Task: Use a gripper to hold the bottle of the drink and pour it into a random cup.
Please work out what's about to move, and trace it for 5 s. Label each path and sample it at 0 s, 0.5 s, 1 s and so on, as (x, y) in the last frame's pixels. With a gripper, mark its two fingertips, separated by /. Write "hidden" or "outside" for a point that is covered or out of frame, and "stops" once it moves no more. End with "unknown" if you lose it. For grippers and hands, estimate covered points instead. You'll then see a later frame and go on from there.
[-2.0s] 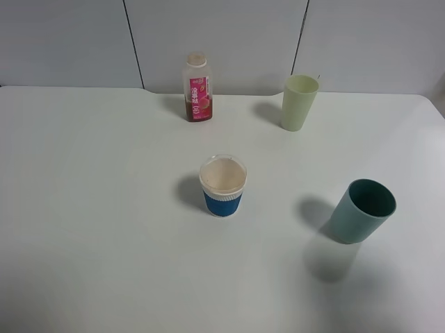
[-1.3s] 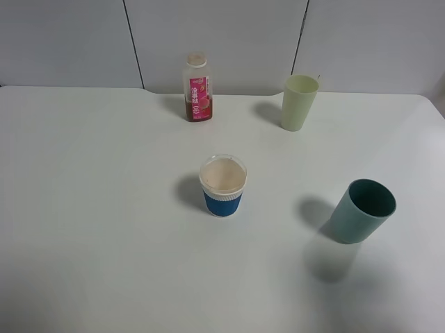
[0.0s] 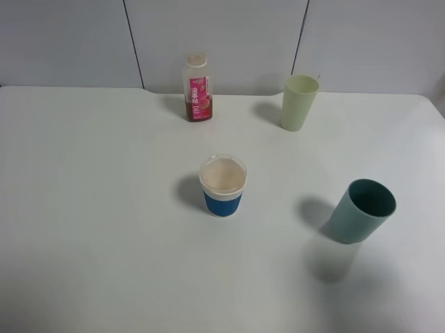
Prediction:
black robot gripper: outside outside outside outside outside outside (28, 119)/(3, 97) (64, 125)/(19, 96) (100, 130)/(35, 94) (116, 125)/(58, 91) (144, 117)/(96, 95)

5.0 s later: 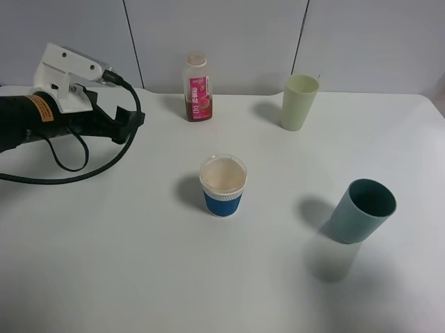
clear drink bottle with pink label: (198, 89) (198, 89) (198, 89) (198, 89) (198, 89) (198, 89) (199, 88) (200, 90) (203, 90) (199, 71) (189, 17)
black robot gripper: (144, 117)/(96, 95) (169, 121)/(128, 97) (181, 114)/(145, 92) (190, 110)/(157, 85) (200, 107)/(169, 84) (210, 107)/(180, 84) (222, 109)/(190, 87) (224, 110)/(199, 92) (218, 105)/(203, 96) (215, 87)/(199, 77) (207, 36)/(187, 25)

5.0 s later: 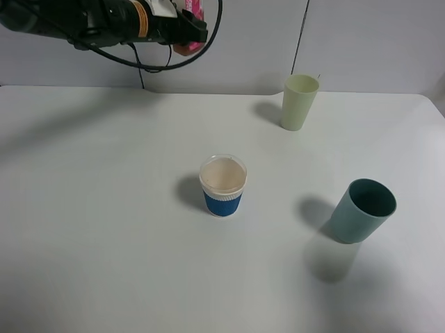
clear drink bottle with pink label: (188, 12) (151, 20) (142, 54) (155, 84) (167, 113) (177, 132) (181, 138) (186, 144) (184, 143) (182, 139) (181, 137)
black robot gripper: (207, 32)/(186, 21) (176, 43)/(145, 28) (158, 78)/(129, 62) (161, 109)/(137, 81) (164, 140)/(144, 100) (166, 159)/(152, 114) (168, 163)/(159, 121) (170, 168)/(167, 129) (167, 165)/(167, 126) (164, 160)/(166, 122) (161, 157)/(166, 119)

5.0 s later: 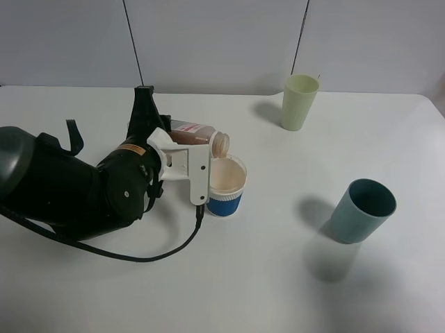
clear drink bottle with pink label: (181, 137) (180, 137) (180, 136) (179, 136) (178, 135) (177, 134) (177, 134) (177, 133) (175, 130) stops
black robot gripper: (161, 157)/(166, 119) (160, 157)/(167, 119) (159, 156)/(167, 118) (158, 154)/(167, 117) (157, 153)/(166, 116) (156, 151)/(166, 115) (156, 151)/(166, 115) (155, 151)/(166, 114) (153, 147)/(166, 111) stops

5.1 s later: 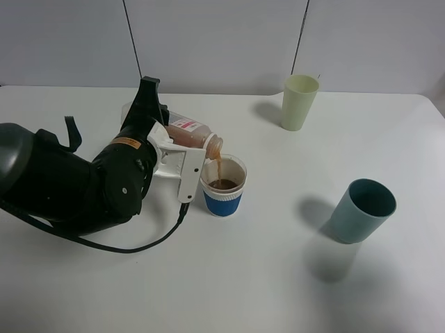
clear drink bottle with pink label: (174, 128) (173, 128) (174, 127) (177, 125) (184, 124) (190, 122) (193, 120) (193, 120) (195, 119) stops
black robot gripper: (152, 144)/(165, 109) (151, 144)/(165, 108) (151, 141)/(167, 106) (153, 137)/(172, 104) (157, 133)/(180, 101) (162, 129)/(187, 98) (164, 125)/(189, 94) (165, 123)/(192, 93) (167, 121)/(197, 92) (167, 122)/(193, 91) (178, 137)/(182, 96)

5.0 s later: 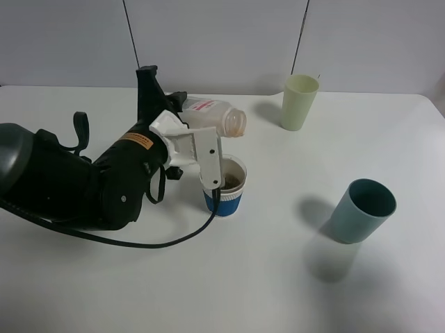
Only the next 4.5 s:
clear drink bottle with pink label: (197, 118) (201, 106) (196, 89) (168, 81) (141, 73) (152, 107) (153, 120) (152, 122) (152, 128) (152, 129)
black robot gripper: (178, 137)/(182, 96) (197, 131)/(179, 92) (199, 119)/(168, 81) (182, 108)/(152, 82) (166, 97)/(136, 82) (174, 126)/(146, 113) (174, 137)/(148, 125) (174, 139)/(147, 127) (176, 145)/(146, 131) (183, 150)/(141, 130)

